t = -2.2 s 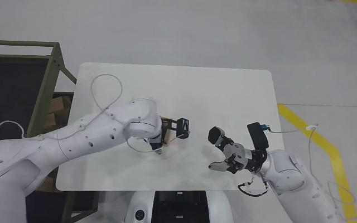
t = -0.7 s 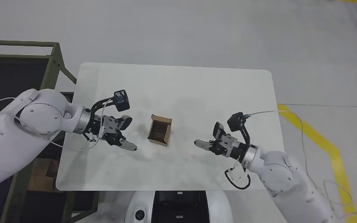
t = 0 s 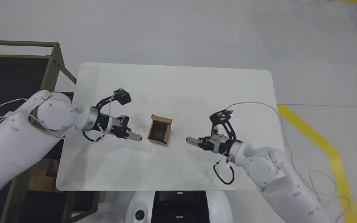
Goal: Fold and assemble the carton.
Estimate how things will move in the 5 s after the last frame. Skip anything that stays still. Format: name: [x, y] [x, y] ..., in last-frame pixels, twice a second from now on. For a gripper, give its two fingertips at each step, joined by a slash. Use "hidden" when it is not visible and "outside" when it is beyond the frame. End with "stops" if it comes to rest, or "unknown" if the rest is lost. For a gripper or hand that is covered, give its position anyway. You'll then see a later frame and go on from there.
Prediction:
robot's left gripper: [127, 123]/[141, 140] [125, 120]/[147, 132] [123, 120]/[149, 127] [126, 122]/[153, 131] [128, 125]/[154, 136] [130, 126]/[155, 139] [129, 126]/[154, 139] [130, 127]/[154, 141] [130, 129]/[154, 143] [131, 130]/[157, 142] [132, 128]/[158, 139]
robot's right gripper: [185, 140]/[208, 129] [179, 137]/[206, 130] [174, 136]/[202, 130] [169, 135]/[198, 130] [168, 135]/[197, 130] [167, 136]/[196, 131] [163, 136]/[193, 130] [163, 136]/[193, 129] [163, 135]/[193, 129] [162, 136]/[192, 129] [159, 139]/[186, 131]

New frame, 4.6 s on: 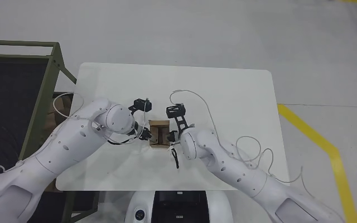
robot's left gripper: [131, 129]/[157, 141] [132, 129]/[159, 139] [133, 129]/[159, 138] [137, 130]/[159, 138] [145, 132]/[158, 137] [150, 134]/[154, 136] [150, 135]/[155, 136] [148, 134]/[157, 138] [141, 130]/[164, 139] [133, 125]/[159, 135] [128, 116]/[153, 121]
robot's right gripper: [162, 136]/[192, 129] [160, 138]/[184, 131] [162, 137]/[179, 132] [163, 136]/[174, 133] [165, 135]/[172, 134] [166, 135]/[172, 134] [168, 136]/[172, 135] [170, 136]/[170, 136] [163, 137]/[177, 134] [160, 135]/[189, 131] [168, 135]/[197, 131]

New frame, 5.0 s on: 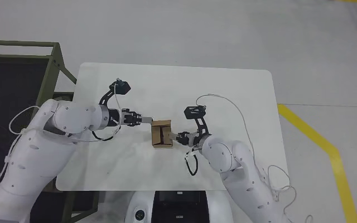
robot's left gripper: [128, 116]/[153, 121] [131, 115]/[157, 118] [133, 117]/[158, 124] [134, 120]/[159, 131] [136, 120]/[161, 132] [132, 124]/[156, 139] [134, 125]/[158, 142] [137, 126]/[161, 142] [134, 125]/[158, 139] [141, 120]/[163, 135] [147, 120]/[164, 137]
robot's right gripper: [168, 135]/[197, 131] [168, 138]/[197, 133] [168, 138]/[197, 132] [167, 140]/[197, 131] [171, 143]/[200, 133] [171, 144]/[200, 133] [168, 148]/[197, 133] [165, 145]/[194, 131] stops

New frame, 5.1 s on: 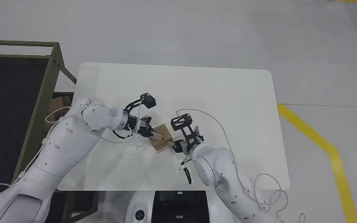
robot's left gripper: [148, 122]/[163, 140] [151, 128]/[161, 145] [151, 130]/[159, 148] [147, 126]/[158, 140] [146, 126]/[161, 138] [147, 127]/[161, 139] [147, 128]/[162, 141] stops

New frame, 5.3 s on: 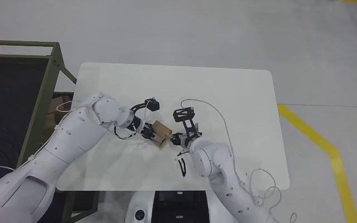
robot's left gripper: [149, 130]/[162, 142] [148, 130]/[162, 142] [145, 126]/[160, 138] [145, 127]/[161, 138] [143, 123]/[157, 135] [139, 121]/[152, 133] [142, 125]/[154, 136] [148, 130]/[158, 139] [152, 132]/[161, 142] [153, 129]/[162, 138] [154, 130]/[164, 139]
robot's right gripper: [164, 136]/[195, 128] [165, 131]/[195, 126] [165, 131]/[195, 126] [165, 131]/[195, 126] [165, 138]/[195, 123] [168, 145]/[196, 127] [164, 148]/[187, 123] [164, 152]/[184, 126] [164, 159]/[182, 131] [161, 156]/[177, 128] [159, 154]/[174, 126]

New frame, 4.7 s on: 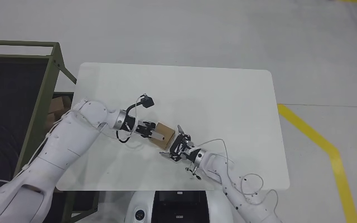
robot's left gripper: [154, 130]/[163, 139] [154, 130]/[164, 139] [154, 130]/[164, 139] [154, 129]/[163, 139] [156, 130]/[166, 139] [156, 129]/[166, 138] [158, 129]/[168, 138] stops
robot's right gripper: [159, 155]/[176, 127] [158, 154]/[173, 125] [156, 153]/[171, 124] [157, 152]/[172, 124] [161, 150]/[175, 121] [161, 157]/[170, 125] [162, 153]/[174, 123] [164, 158]/[173, 126] [167, 154]/[179, 124] [167, 153]/[179, 123] [164, 153]/[175, 123]

